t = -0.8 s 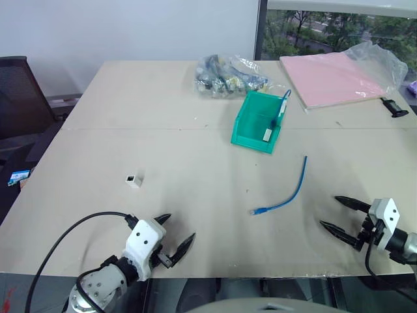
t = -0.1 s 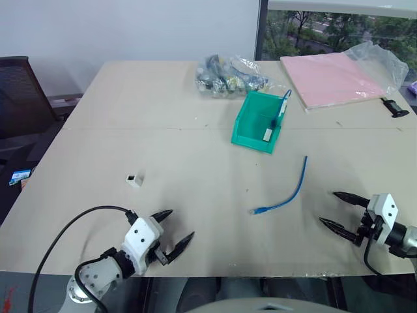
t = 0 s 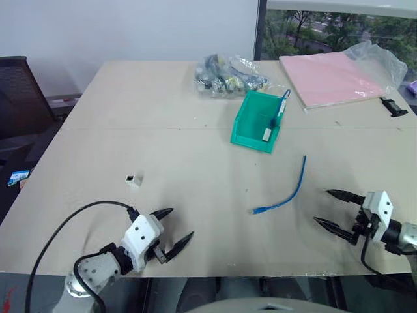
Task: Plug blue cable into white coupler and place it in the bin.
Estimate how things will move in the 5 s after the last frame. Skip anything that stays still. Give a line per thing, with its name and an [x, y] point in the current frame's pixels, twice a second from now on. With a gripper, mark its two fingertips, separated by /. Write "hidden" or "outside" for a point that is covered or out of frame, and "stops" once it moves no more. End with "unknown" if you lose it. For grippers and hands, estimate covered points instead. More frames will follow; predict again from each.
blue ethernet cable: [290, 196] [290, 196] [282, 183] [272, 168] [272, 168] [272, 168] [280, 157] [291, 144] [296, 147] [295, 143] [294, 139]
left gripper: [174, 208]/[194, 231] [193, 207]/[201, 243] [196, 198]/[202, 236] [201, 181]/[206, 216] [220, 170]/[224, 199] [234, 167]/[236, 184] [249, 166]/[250, 169] [265, 159]/[265, 162] [252, 166]/[255, 168] [191, 178]/[208, 178] [131, 189]/[160, 188]
right gripper: [325, 190]/[313, 217] [269, 194]/[266, 220] [246, 185]/[245, 199] [239, 170]/[237, 180] [271, 174]/[260, 193] [288, 178]/[272, 202] [280, 173]/[267, 191] [269, 160]/[262, 167] [266, 155]/[264, 159] [266, 152]/[263, 156] [265, 149]/[262, 153]

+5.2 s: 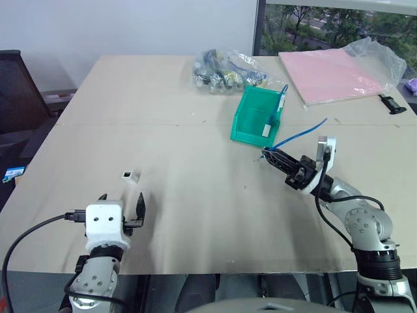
blue ethernet cable: [293, 138] [294, 138] [296, 138] [297, 134] [288, 135] [278, 135] [271, 135] [263, 136] [268, 130] [264, 59] [251, 91]
white coupler: [130, 179] [148, 174] [171, 168] [217, 166] [230, 172] [243, 178] [249, 182] [246, 183] [244, 175] [242, 112] [240, 124]
left gripper: [106, 194]/[141, 192] [132, 181]/[158, 181] [164, 169]/[180, 170] [221, 162]/[227, 168] [235, 170]/[240, 175] [249, 177]/[253, 183] [257, 182]/[260, 187] [252, 184]/[255, 189] [248, 171]/[253, 195] [212, 128]/[233, 140] [204, 132]/[227, 142]
right gripper: [265, 148]/[262, 152] [263, 151]/[260, 154] [263, 151]/[260, 155] [259, 153]/[256, 157] [255, 159]/[253, 165] [251, 166]/[250, 173] [248, 170]/[248, 178] [244, 171]/[244, 179] [243, 160]/[242, 168] [242, 93]/[239, 98] [271, 81]/[257, 92]

